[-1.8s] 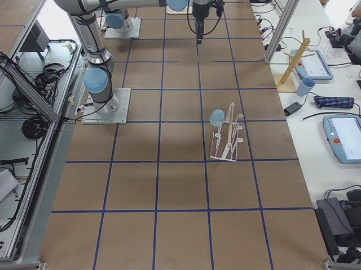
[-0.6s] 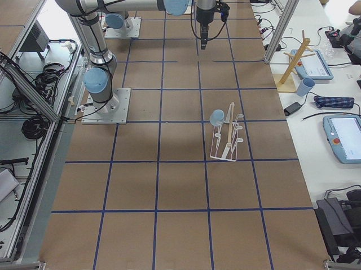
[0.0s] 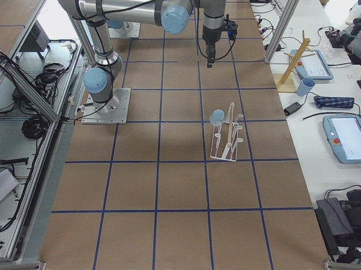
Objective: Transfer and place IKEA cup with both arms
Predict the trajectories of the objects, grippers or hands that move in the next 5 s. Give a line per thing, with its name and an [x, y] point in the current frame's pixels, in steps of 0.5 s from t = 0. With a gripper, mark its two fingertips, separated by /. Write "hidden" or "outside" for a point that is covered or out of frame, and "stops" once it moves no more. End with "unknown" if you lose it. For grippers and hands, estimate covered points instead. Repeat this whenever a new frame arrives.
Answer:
light blue cup: [217, 118] [217, 118] [217, 118] [217, 118] [217, 118] [217, 116] [217, 115] [217, 113] [215, 98] [212, 69] [209, 40]
robot's right gripper: [209, 56]/[210, 69] [216, 83]/[218, 97] [219, 99]/[224, 114] [217, 106]/[222, 120] [217, 106]/[221, 121] [217, 108]/[221, 121] [217, 109]/[220, 119] [217, 106]/[220, 117] [215, 95]/[219, 107] [210, 71]/[214, 83] [210, 37]/[213, 50]

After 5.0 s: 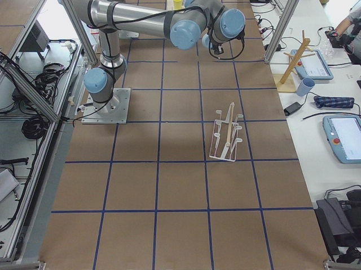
robot's right gripper: [210, 38]/[213, 51] [205, 9]/[209, 22] outside/[204, 10] outside/[203, 3] outside outside stops

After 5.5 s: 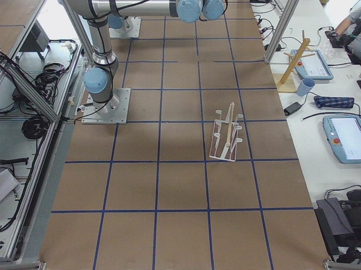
robot's left gripper: outside outside outside outside [199, 7]/[199, 7] [192, 1]/[192, 1] outside [190, 2]/[190, 2] [189, 2]/[189, 3] [188, 4]/[188, 4] [188, 2]/[187, 6]
robot's right gripper: outside outside/[203, 4] [195, 3]/[200, 21] [195, 26]/[198, 43] [199, 36]/[201, 49] [208, 36]/[208, 47] [206, 35]/[206, 46] stops

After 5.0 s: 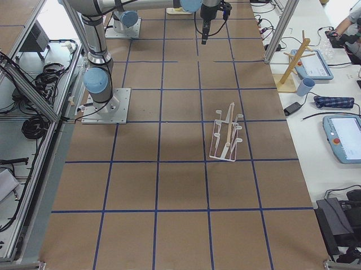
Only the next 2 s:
robot's left gripper: [188, 2]/[187, 6] outside/[188, 2] outside outside outside

